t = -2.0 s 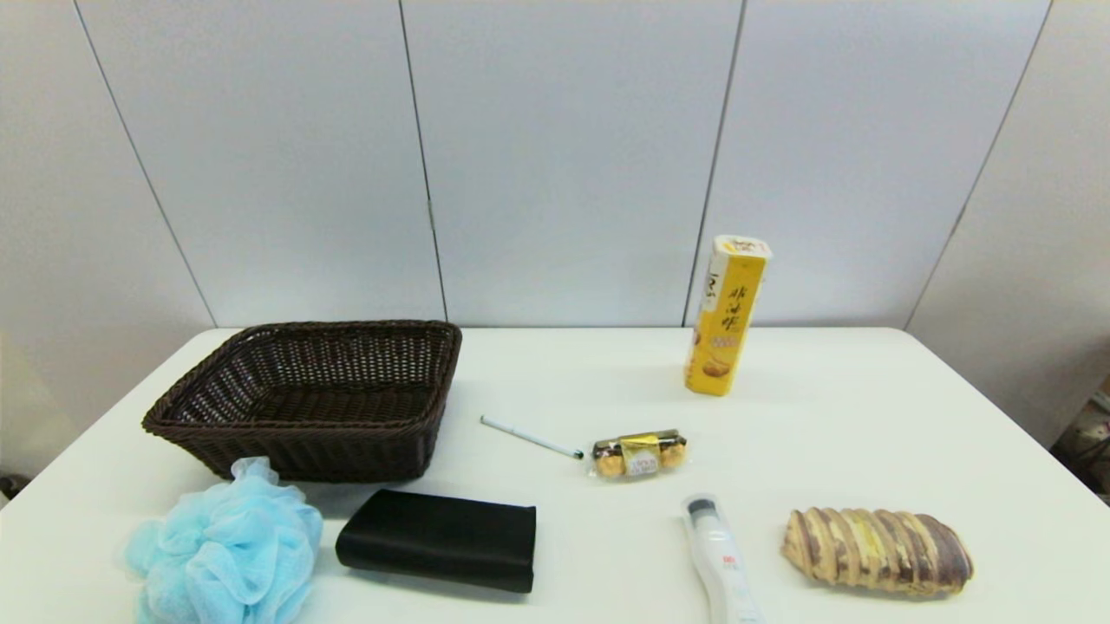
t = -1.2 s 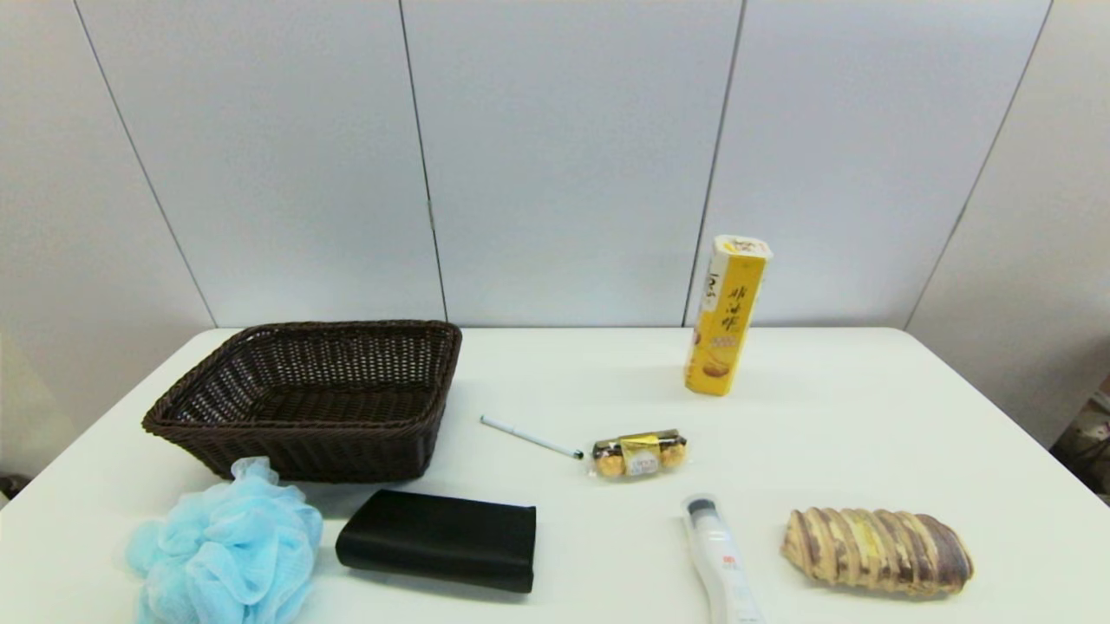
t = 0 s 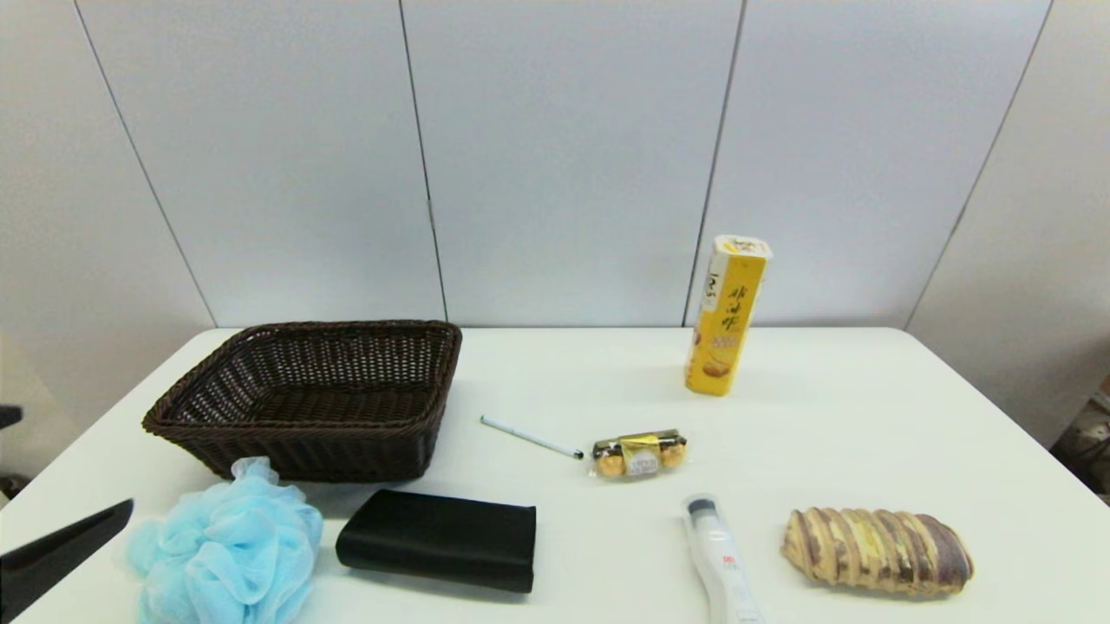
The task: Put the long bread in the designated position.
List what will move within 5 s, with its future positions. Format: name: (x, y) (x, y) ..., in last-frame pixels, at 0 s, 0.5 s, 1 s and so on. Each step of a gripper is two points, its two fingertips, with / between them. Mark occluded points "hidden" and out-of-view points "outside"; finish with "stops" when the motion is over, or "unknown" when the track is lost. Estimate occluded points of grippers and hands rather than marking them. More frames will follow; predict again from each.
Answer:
long striped bread: (878, 549) (878, 549) (878, 549) (878, 549) (878, 549) (878, 549) (878, 549) (878, 549) (881, 555) (885, 540) (889, 509)
robot's left gripper: (23, 390)/(134, 483) (430, 281)/(474, 378) (674, 320)/(721, 418) (816, 398)/(886, 504) (860, 454)/(936, 559) (871, 480)/(939, 585) (867, 492)/(930, 594) (865, 494)/(927, 596) (863, 501)/(920, 595) (881, 529)/(900, 559) (891, 499)/(898, 510)

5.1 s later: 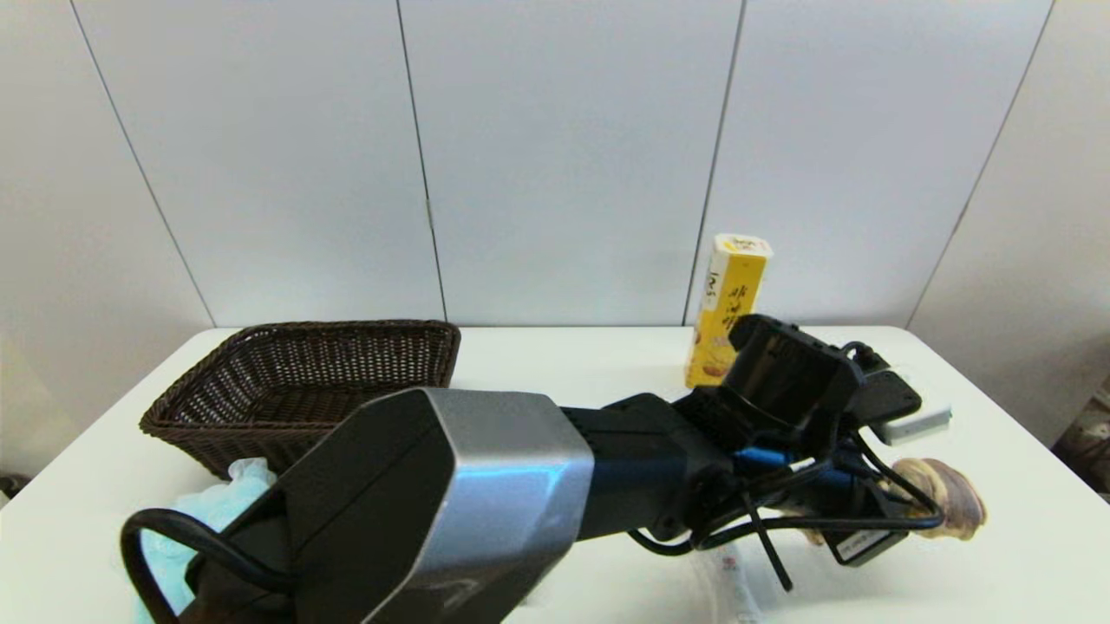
long striped bread: (890, 501) (705, 398) (522, 333) (358, 287) (355, 245) (367, 259) (378, 286) (377, 290) (382, 292) (388, 301) (396, 318)
robot's left gripper: (884, 480)/(891, 491) (751, 377)/(758, 387) (454, 314)/(457, 324) (360, 262)/(365, 272) (358, 214)/(362, 222) (375, 246)/(377, 253) (383, 278)/(384, 285) stops

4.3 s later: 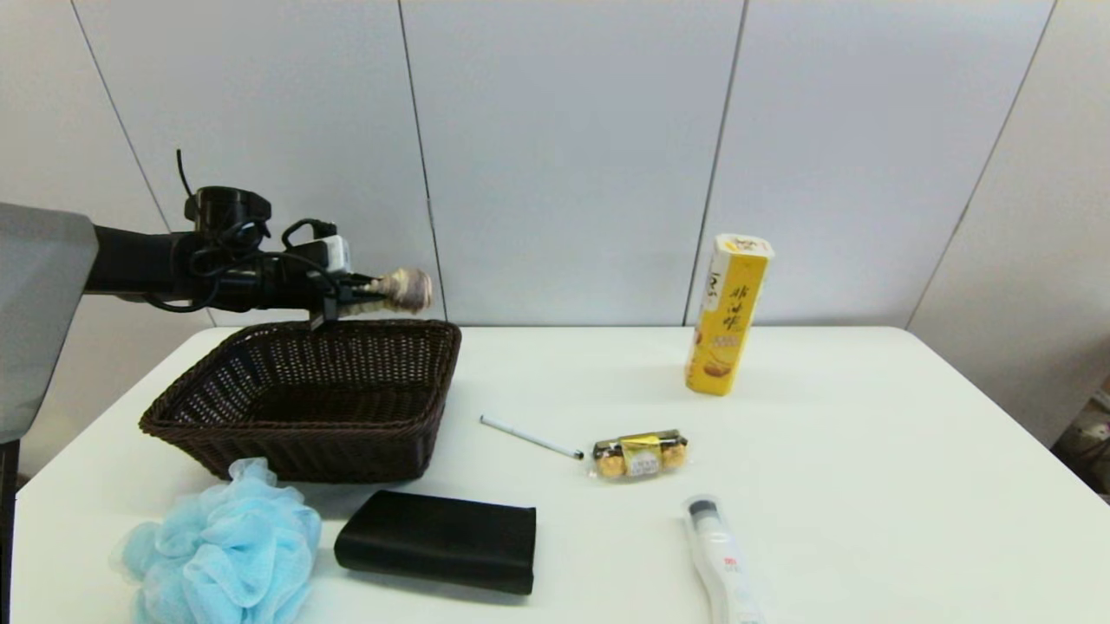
long striped bread: (385, 293) (392, 310) (399, 328) (409, 338) stops
robot's left gripper: (390, 281)/(390, 288) (390, 281)/(391, 288) (390, 278)/(391, 289) (388, 263)/(393, 307) (383, 250)/(389, 307) (351, 163)/(366, 236) (250, 97)/(308, 175) (56, 243)/(176, 305) outside/(55, 499) outside outside

